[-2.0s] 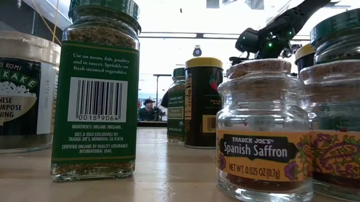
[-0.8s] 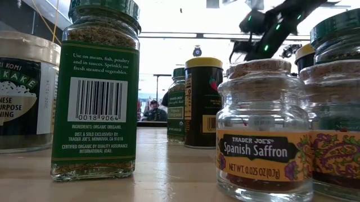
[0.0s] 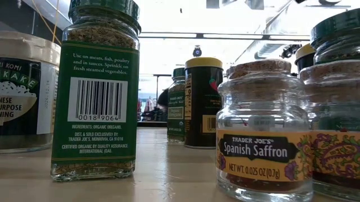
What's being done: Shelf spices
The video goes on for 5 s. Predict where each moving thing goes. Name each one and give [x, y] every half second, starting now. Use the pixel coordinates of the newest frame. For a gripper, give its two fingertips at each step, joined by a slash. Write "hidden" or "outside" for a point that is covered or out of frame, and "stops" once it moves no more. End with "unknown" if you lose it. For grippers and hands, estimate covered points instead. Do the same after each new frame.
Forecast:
robot's right gripper: outside outside [298, 8]/[261, 21] [300, 43]/[252, 50] [281, 69]/[243, 71] [262, 71]/[244, 73] [284, 67]/[267, 69] [275, 41]/[258, 43] [262, 32]/[239, 48] [236, 56]/[239, 67] [249, 75]/[251, 81]

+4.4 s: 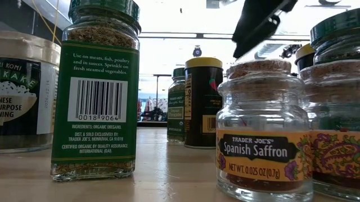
robot's right gripper: [236, 46]/[236, 59] [244, 69]/[248, 77] [258, 86]/[248, 87] [275, 93]/[246, 89] [279, 70]/[254, 72] [255, 69]/[256, 76] [273, 85]/[265, 89] [284, 78]/[273, 75] [284, 73]/[259, 72] [282, 94]/[256, 92] [276, 95]/[258, 94]

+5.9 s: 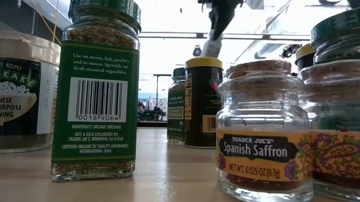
robot's right gripper: [215, 39]/[212, 41] [203, 62]/[203, 64] [197, 67]/[198, 69] [195, 84]/[196, 85] [194, 90]/[195, 91] [193, 90]/[195, 91] [193, 90]/[194, 91] [193, 90]/[194, 91] [193, 91]/[194, 91] [194, 82]/[195, 83] [204, 30]/[201, 35]

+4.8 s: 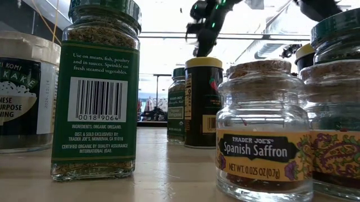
robot's right gripper: [198, 59]/[198, 61] outside/[208, 7] [198, 61]/[201, 63] [187, 80]/[189, 81] [189, 82]/[191, 83] [194, 85]/[196, 85] [194, 83]/[196, 84] [218, 39]/[217, 42] outside outside outside

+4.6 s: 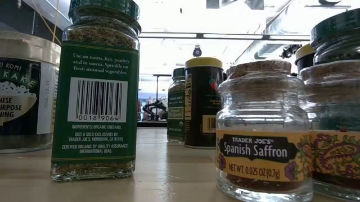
robot's left gripper: outside outside outside outside outside outside outside outside outside [219, 36]/[225, 27] [216, 68]/[218, 64]
robot's right gripper: outside outside outside outside outside outside [256, 72]/[253, 76] [224, 99]/[219, 99] [231, 73]/[225, 75] [290, 30]/[284, 45] [294, 35]/[291, 53]

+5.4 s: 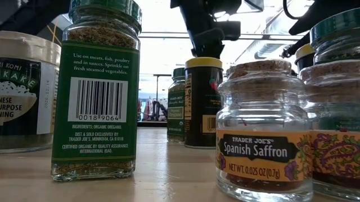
robot's left gripper: [217, 86]/[220, 85] [222, 91]/[225, 89] [219, 92]/[221, 91] [216, 96]/[218, 95] [209, 86]/[210, 84] [197, 73]/[199, 72] [192, 81]/[194, 81] [191, 85]/[194, 87] [190, 86]/[193, 87] [193, 85]/[196, 87] [201, 74]/[204, 76]
robot's right gripper: [291, 33]/[289, 51] [290, 40]/[289, 57] [291, 54]/[291, 69] [291, 54]/[291, 69] [292, 54]/[291, 69] [293, 50]/[291, 66] [294, 47]/[292, 63] stops

